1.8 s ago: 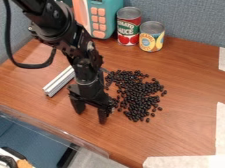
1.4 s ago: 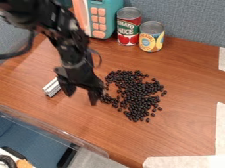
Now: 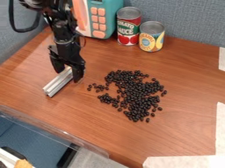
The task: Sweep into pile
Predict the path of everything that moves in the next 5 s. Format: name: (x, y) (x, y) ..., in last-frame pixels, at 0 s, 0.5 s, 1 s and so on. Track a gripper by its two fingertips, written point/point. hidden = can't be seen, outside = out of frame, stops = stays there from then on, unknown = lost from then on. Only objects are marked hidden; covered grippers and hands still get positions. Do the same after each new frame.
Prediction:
silver aluminum bar: (61, 80) (63, 82) (65, 84) (85, 87) (104, 91) (124, 94) (120, 86) (111, 75) (102, 65) (102, 62) (107, 64)
black beans: (134, 93) (134, 93) (134, 93) (138, 95) (141, 97) (145, 99) (148, 100) (151, 100) (154, 101) stops
black robot gripper: (60, 73)/(76, 82) (63, 75)/(76, 82) (67, 78)/(75, 82) (86, 81)/(94, 85) (104, 85)/(113, 89) (123, 88)/(132, 92) (119, 80)/(128, 84) (110, 69)/(119, 73) (101, 59)/(110, 62) (101, 56)/(109, 59) (107, 59)/(115, 62)

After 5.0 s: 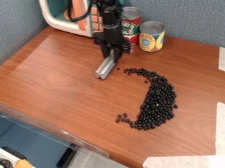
silver aluminum bar: (107, 64) (131, 72) (147, 86) (146, 86) (132, 82) (109, 97) (106, 109) (132, 116) (151, 117) (155, 113) (129, 98)
black beans: (155, 101) (156, 102) (160, 103) (161, 105) (161, 105) (161, 105) (162, 105) (163, 105) (169, 107) (173, 108) (173, 108)
black robot gripper: (107, 59)/(115, 62) (133, 67)/(141, 71) (151, 80)/(159, 86) (150, 79)/(158, 85) (132, 74)/(142, 79) (107, 90)/(117, 93) (101, 102)/(112, 103) (123, 109)/(136, 108) (141, 112)/(154, 109) (146, 107)/(158, 104) (126, 90)/(136, 91)

